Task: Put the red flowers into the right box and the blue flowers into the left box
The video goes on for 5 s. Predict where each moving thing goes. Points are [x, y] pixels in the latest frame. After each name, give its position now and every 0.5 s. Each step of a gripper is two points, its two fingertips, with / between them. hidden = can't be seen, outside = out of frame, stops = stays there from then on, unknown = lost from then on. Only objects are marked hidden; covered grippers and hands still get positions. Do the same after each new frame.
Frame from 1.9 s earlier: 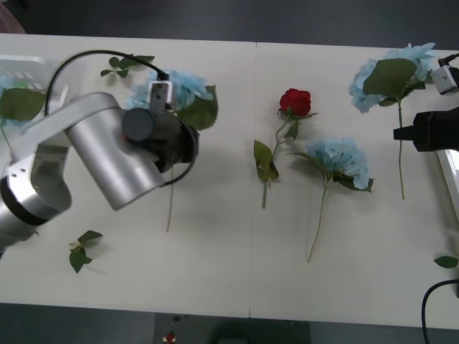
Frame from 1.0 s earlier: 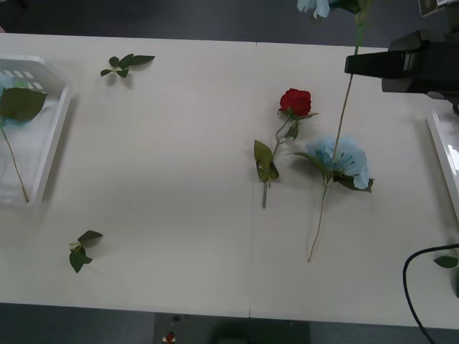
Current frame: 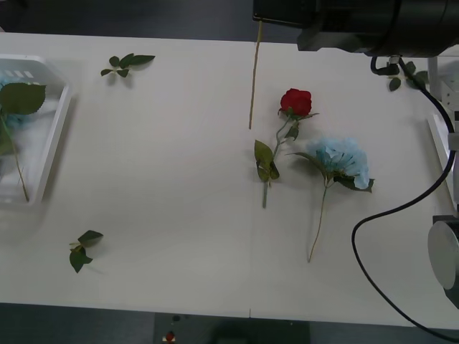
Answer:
blue flower: [257, 42] [250, 45] [244, 47] [244, 47] [242, 47] [232, 43] [212, 35] hidden hidden hidden hidden
left gripper: outside outside [167, 43]/[172, 49] [253, 65]/[263, 68] [271, 73]/[288, 74] [261, 71]/[271, 71] [240, 60]/[247, 59] [153, 60]/[158, 60] [26, 72]/[29, 73] outside outside
right gripper: [253, 9]/[256, 12] [244, 14]/[247, 18] [237, 19]/[240, 22] [237, 19]/[240, 22] [237, 18]/[240, 23] [237, 15]/[238, 26] [238, 8]/[236, 31] [262, 21]/[264, 46] [299, 49]/[311, 69] [313, 104]/[342, 125] [320, 159]/[363, 179]

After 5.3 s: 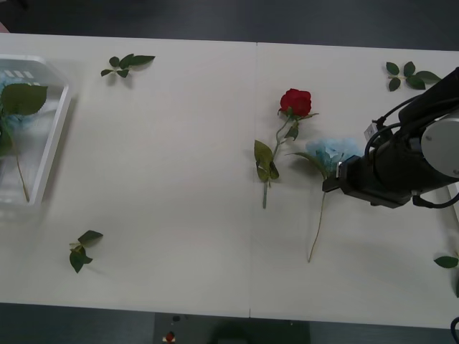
blue flower: [332, 186] [332, 186] [331, 186] [331, 186] [328, 185] [319, 171] [325, 119] [304, 55] [253, 43] [217, 44] [217, 44]
left gripper: outside outside outside [53, 110]/[64, 117] [127, 134]/[149, 163] [173, 135]/[187, 180] [176, 135]/[186, 186] [181, 134]/[191, 185] [185, 121]/[193, 169] [189, 93]/[194, 137] [200, 70]/[207, 101]
right gripper: [323, 187]/[372, 204] [325, 194]/[367, 201] [312, 198]/[354, 201] [302, 201]/[340, 202] [313, 200]/[331, 201] [319, 187]/[324, 188] [317, 142]/[322, 143] [291, 68]/[294, 71] [250, 24]/[253, 26] [217, 13]/[219, 16] [217, 13]/[219, 16]

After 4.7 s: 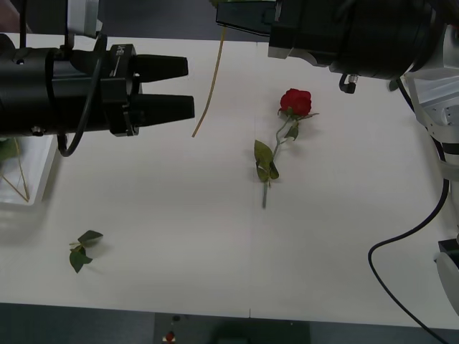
blue flower: [217, 44] [217, 44] [217, 42] [215, 38] [179, 31] [127, 25] hidden hidden [8, 158] [16, 163] [14, 163]
left gripper: [188, 67]/[194, 107] [207, 73]/[216, 97] [217, 79]/[223, 89] [217, 80]/[220, 84] [183, 66]/[186, 70] [135, 51]/[138, 54] outside outside outside outside outside
right gripper: [217, 13]/[219, 16] [217, 13]/[219, 16] [217, 13]/[219, 16] [214, 9]/[221, 19] [210, 4]/[224, 24] [225, 10]/[243, 34] [259, 32]/[285, 60] [281, 78]/[321, 101] [277, 112]/[325, 124] [270, 126]/[313, 134] [271, 131]/[304, 137]

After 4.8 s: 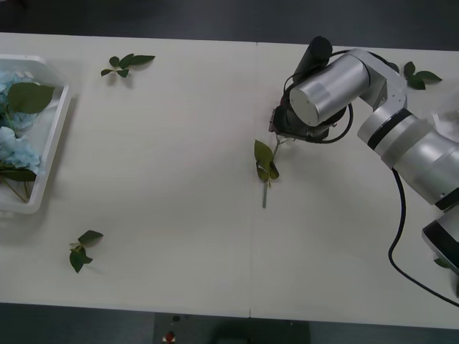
red rose: [283, 142] [283, 142] [283, 142] [291, 146] [301, 138] [372, 157] [443, 176] hidden hidden hidden [452, 224]
left gripper: outside outside [21, 100]/[43, 118] [122, 110]/[138, 140] [171, 139]/[179, 181] [181, 138]/[191, 184] [192, 137]/[203, 186] [198, 143]/[209, 193] stops
right gripper: [271, 129]/[308, 136] [272, 134]/[298, 139] [277, 137]/[288, 139] [290, 140]/[296, 143] [303, 133]/[308, 135] outside outside outside outside outside outside

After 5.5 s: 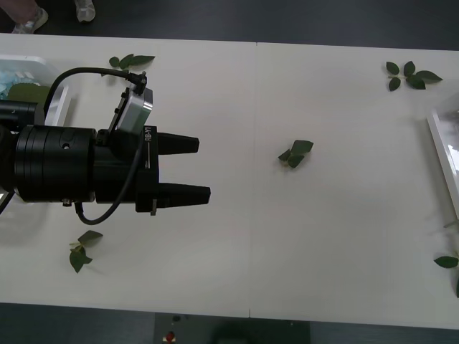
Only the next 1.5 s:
right gripper: outside [417, 76]/[414, 123] [399, 77]/[403, 127] [381, 86]/[397, 138]

